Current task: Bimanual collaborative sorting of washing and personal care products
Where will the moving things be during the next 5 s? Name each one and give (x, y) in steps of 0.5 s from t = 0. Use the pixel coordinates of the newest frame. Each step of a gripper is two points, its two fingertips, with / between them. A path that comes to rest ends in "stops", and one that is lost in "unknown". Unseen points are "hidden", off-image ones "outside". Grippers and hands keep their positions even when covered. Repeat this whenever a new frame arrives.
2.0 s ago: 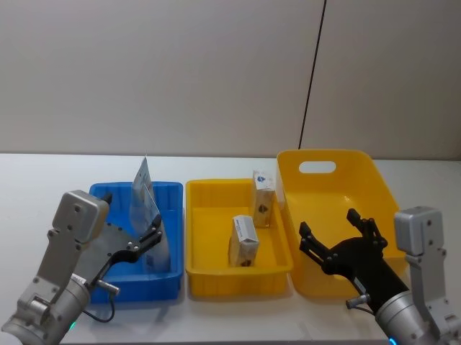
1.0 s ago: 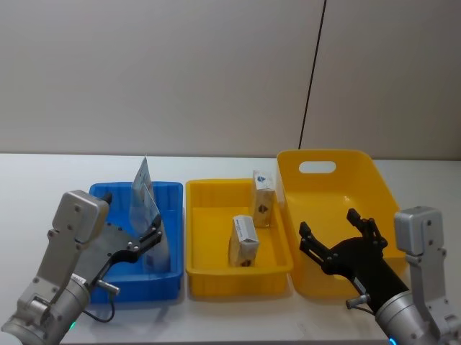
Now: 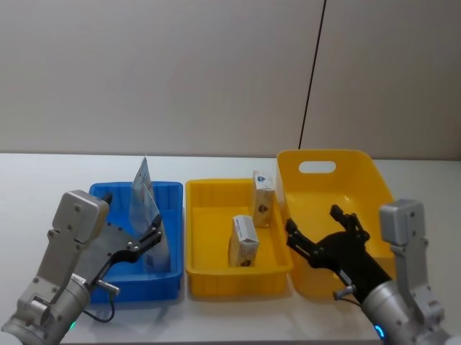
white soap box: (243, 242) (243, 242) (243, 242) (243, 242) (243, 242) (243, 242) (243, 242) (243, 242) (243, 242) (240, 241) (238, 234)
robot's right gripper: (289, 222)/(333, 207) (252, 216)/(292, 203) (229, 210)/(270, 193) (232, 216)/(273, 199) (233, 227)/(274, 212) (232, 240)/(272, 224) (227, 244)/(266, 227) (223, 246)/(262, 229) (226, 244)/(256, 231) (234, 241)/(248, 234) (234, 240)/(248, 234)

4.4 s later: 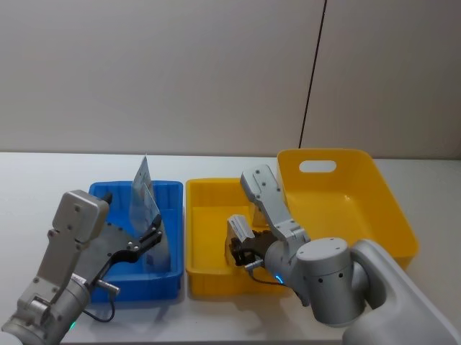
white soap box: (241, 241) (238, 235) (236, 229) (241, 199) (262, 162) (324, 159) (374, 156) (371, 151) (365, 196) (368, 236) (365, 237)
robot's right gripper: (234, 241)/(248, 234) (234, 240)/(248, 234) (232, 233)/(245, 227) (227, 197)/(241, 191) (258, 150)/(273, 143) (329, 138)/(345, 132) (373, 154)/(389, 149) (368, 147)/(384, 142) (360, 144)/(382, 136) (349, 146)/(390, 132) (347, 147)/(392, 131)

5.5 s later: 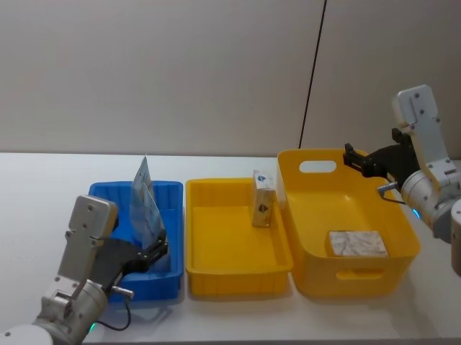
blue and white cleanser tube: (155, 232) (155, 232) (155, 232) (156, 232) (158, 231) (160, 230) (160, 226) (164, 184) (187, 143) (215, 103) (235, 80)
robot's left gripper: (118, 219)/(162, 234) (129, 220)/(172, 235) (136, 217)/(178, 232) (140, 214)/(181, 229) (150, 216)/(174, 225) (156, 218)/(168, 223) (156, 217)/(168, 222) (160, 173)/(172, 177) (177, 116)/(188, 121) (215, 76)/(226, 81) (235, 67)/(245, 72)
robot's right gripper: (347, 146)/(392, 131) (347, 146)/(392, 131) (347, 146)/(392, 131) (347, 146)/(392, 131) (347, 146)/(392, 131) (347, 146)/(392, 131) (347, 146)/(392, 131) (347, 146)/(392, 131) (335, 145)/(378, 128) (302, 145)/(341, 122) (265, 151)/(299, 121)

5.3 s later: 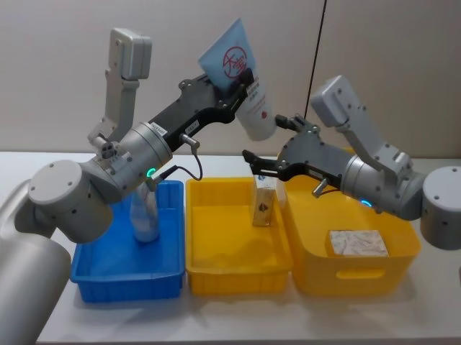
blue and white cleanser tube: (240, 80) (241, 94) (237, 98) (228, 102) (218, 106) (217, 104) (216, 103) (245, 107) (282, 111) (345, 109) (353, 119)
robot's left gripper: (239, 68)/(250, 73) (243, 69)/(254, 75) (241, 75)/(252, 81) (227, 86)/(238, 91) (218, 91)/(229, 96) (213, 92)/(225, 98) (204, 90)/(235, 104) (199, 87)/(240, 107) stops
robot's right gripper: (242, 154)/(273, 119) (212, 155)/(238, 113) (202, 145)/(227, 104) (203, 131)/(219, 108) (206, 127)/(216, 112) (206, 126)/(216, 112) (209, 122)/(216, 112) (229, 125)/(234, 117) (282, 128)/(287, 122) (343, 124)/(349, 118) (357, 132)/(362, 127)

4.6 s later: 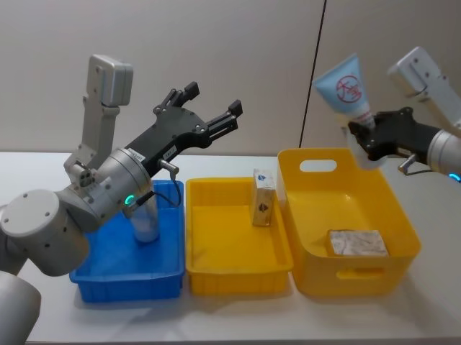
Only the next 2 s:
blue and white cleanser tube: (352, 111) (354, 121) (333, 129) (326, 168) (319, 208)
robot's right gripper: (350, 125)/(356, 120) (350, 134)/(355, 130) (330, 140)/(335, 136) (316, 146)/(334, 132) (310, 151)/(338, 129)

